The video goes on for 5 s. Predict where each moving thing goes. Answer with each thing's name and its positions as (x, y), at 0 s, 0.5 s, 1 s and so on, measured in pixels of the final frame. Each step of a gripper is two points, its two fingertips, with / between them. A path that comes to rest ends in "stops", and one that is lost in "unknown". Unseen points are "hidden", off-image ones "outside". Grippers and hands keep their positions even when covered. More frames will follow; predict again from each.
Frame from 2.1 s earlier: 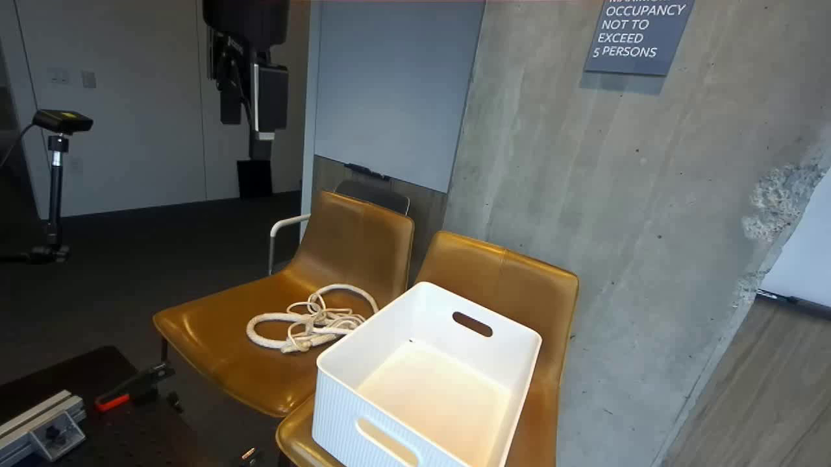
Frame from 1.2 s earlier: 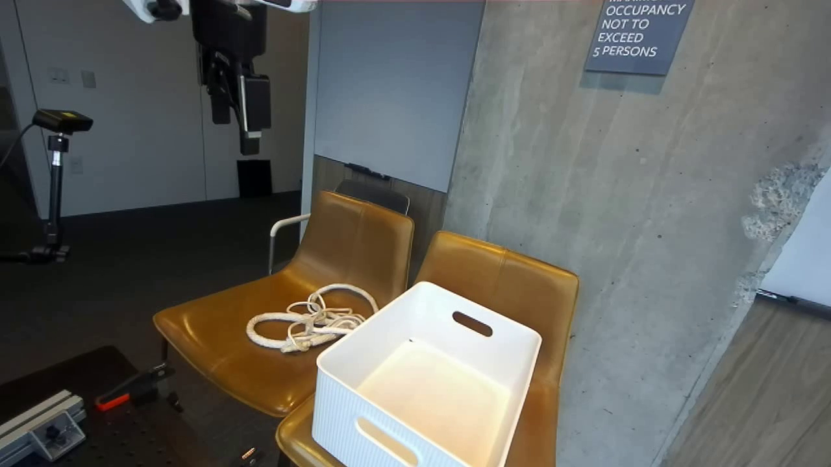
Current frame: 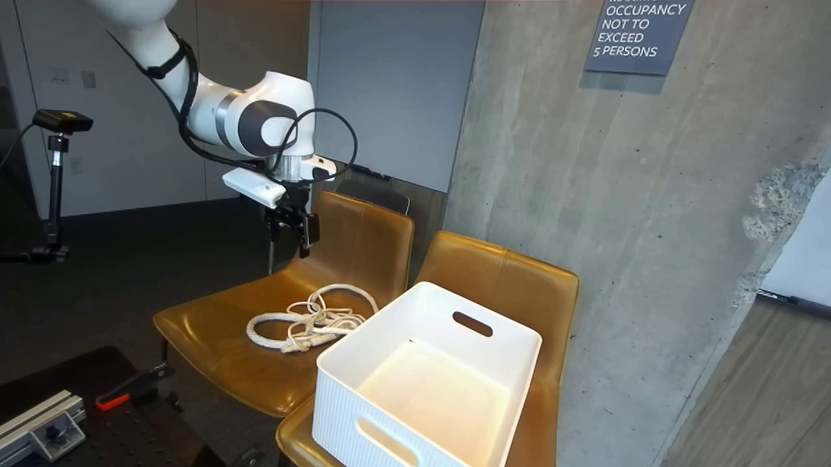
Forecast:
thick white rope: (293, 332) (293, 332) (293, 332) (286, 329) (279, 326) (286, 318) (313, 285) (359, 227) (418, 164) (459, 192) (480, 262)
thin white cord: (322, 320) (322, 320) (322, 320) (314, 322) (306, 322) (305, 316) (315, 287) (341, 247) (386, 214) (418, 231) (428, 275)
gripper: (304, 254)/(278, 240) (333, 301)/(305, 288) (354, 326)/(326, 315) (349, 344)/(323, 332) (331, 342)/(320, 337) (321, 323)/(321, 323) (332, 245)/(332, 245) (365, 155)/(365, 155) (433, 91)/(433, 91) (503, 113)/(503, 113) (508, 205)/(508, 205)

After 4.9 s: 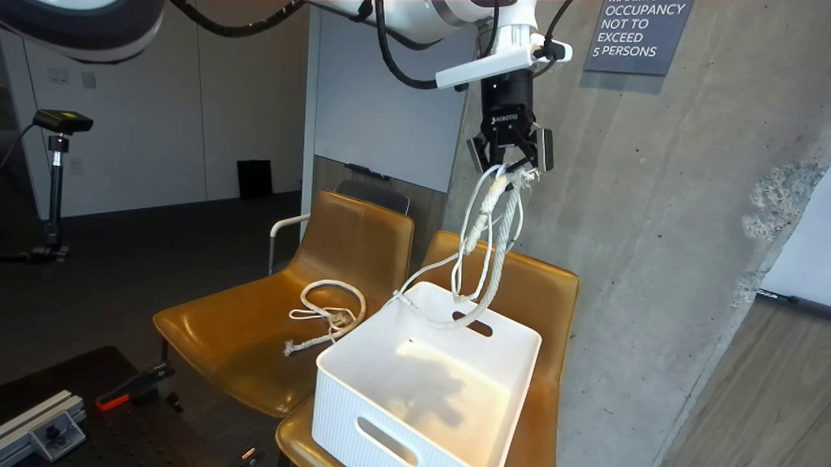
thick white rope: (483, 253) (465, 323) (465, 402) stops
thin white cord: (431, 270) (411, 310) (396, 363) stops
gripper: (511, 194)/(511, 194) (480, 266)/(480, 266) (475, 281)/(455, 276) (435, 234)/(396, 227) (364, 234)/(328, 230) (359, 262)/(324, 259) (358, 297)/(325, 295) (377, 321)/(345, 319) (378, 325)/(347, 324) (378, 326)/(361, 326) (374, 327)/(371, 327)

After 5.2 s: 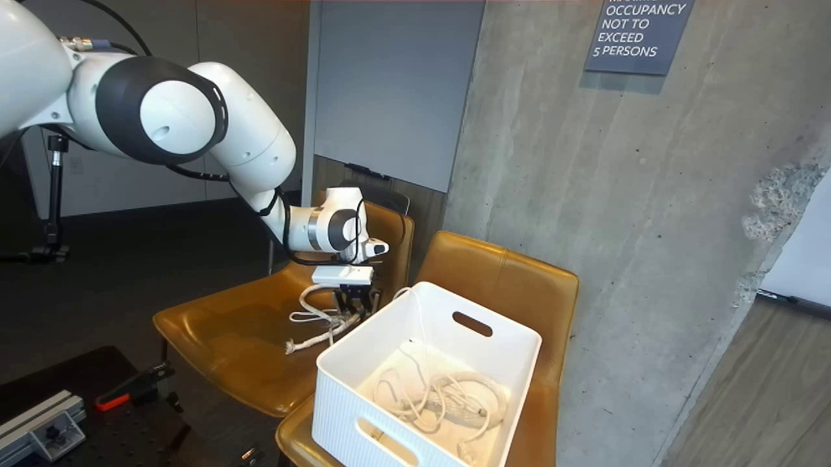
thick white rope: (328, 314) (327, 289) (363, 238) (411, 195) (448, 197) (449, 229) (437, 273) (424, 317) (423, 351) (430, 366) (431, 368)
thin white cord: (397, 367) (395, 351) (402, 325) (417, 310) (443, 316) (446, 333) (440, 355) (434, 376) (430, 398) stops
gripper: (364, 322)/(362, 322) (351, 262)/(348, 262) (381, 188)/(378, 189) (452, 110)/(449, 111) (510, 115)/(506, 116) (509, 193)/(504, 194) (490, 268)/(486, 269) (468, 306)/(463, 306) (465, 303)/(436, 299) (425, 272)/(384, 270) (368, 248)/(330, 253)

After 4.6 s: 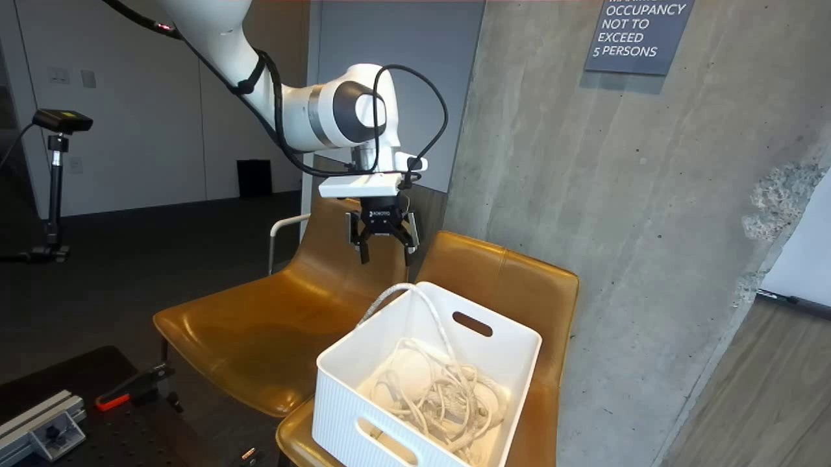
thick white rope: (431, 368) (431, 368) (431, 368) (431, 368) (431, 368) (432, 368) (434, 363) (442, 354) (450, 362) (430, 401) (428, 404)
gripper: (409, 265)/(369, 263) (365, 248)/(326, 254) (377, 270)/(342, 285) (393, 273)/(366, 295) (404, 277)/(379, 301) (403, 289)/(384, 305) (393, 286)/(388, 289) (418, 228)/(413, 229) (444, 252)/(438, 252) (441, 291)/(421, 284) (450, 299)/(409, 288)

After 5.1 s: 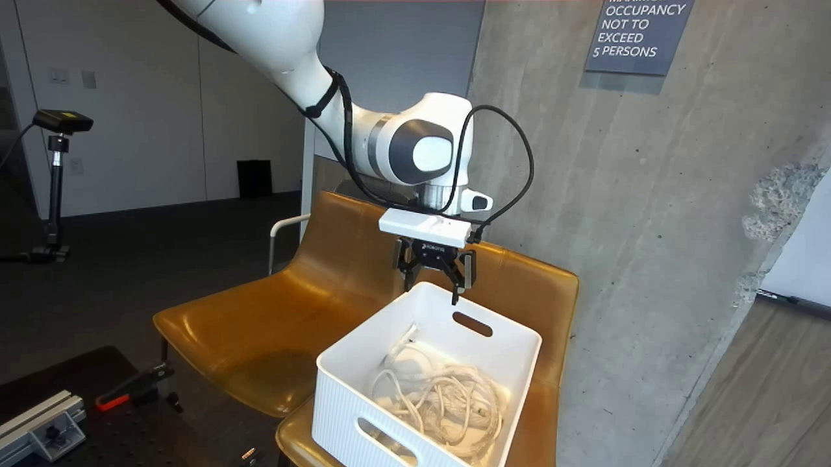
thick white rope: (467, 406) (467, 406) (466, 407) (463, 408) (454, 412) (439, 403) (426, 362) (417, 285) (368, 202) (288, 159) (232, 153)
thin white cord: (430, 402) (429, 403) (429, 403) (427, 404) (423, 407) (418, 403) (412, 376) (413, 324) (387, 272) (337, 248) (301, 241)
gripper: (454, 302)/(411, 291) (471, 349)/(428, 334) (472, 390)/(431, 371) (454, 424)/(415, 403) (431, 437)/(406, 421) (405, 418)/(402, 417) (410, 372)/(410, 372) (429, 283)/(429, 283) (379, 188)/(379, 188) (292, 152)/(292, 152) (223, 147)/(223, 147)

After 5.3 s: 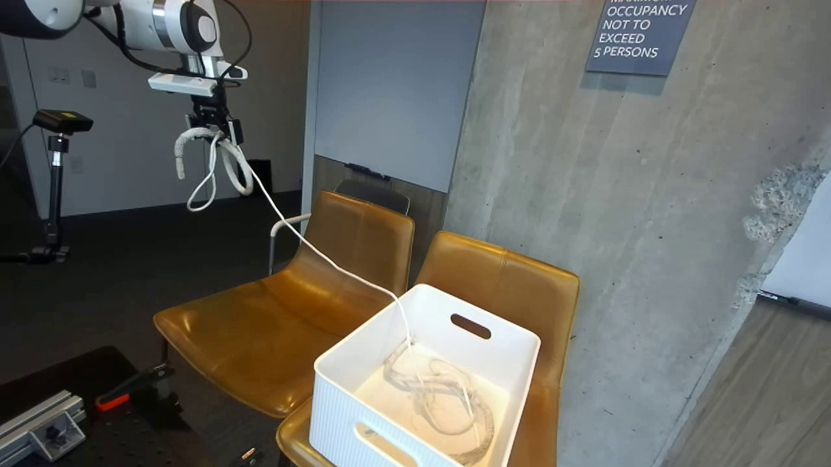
thick white rope: (217, 157) (272, 181) (282, 215) (274, 257) (277, 306) (282, 323) stops
thin white cord: (291, 239) (319, 263) (323, 283) (325, 308) (329, 322) stops
gripper: (222, 153)/(222, 153) (280, 176)/(280, 176) (287, 211)/(287, 211) (294, 219)/(284, 217) (321, 204)/(295, 204) (365, 214)/(332, 217) (405, 246)/(366, 249) (403, 281)/(364, 284) (404, 285)/(366, 289) (401, 302)/(364, 306) (399, 308)/(376, 311)

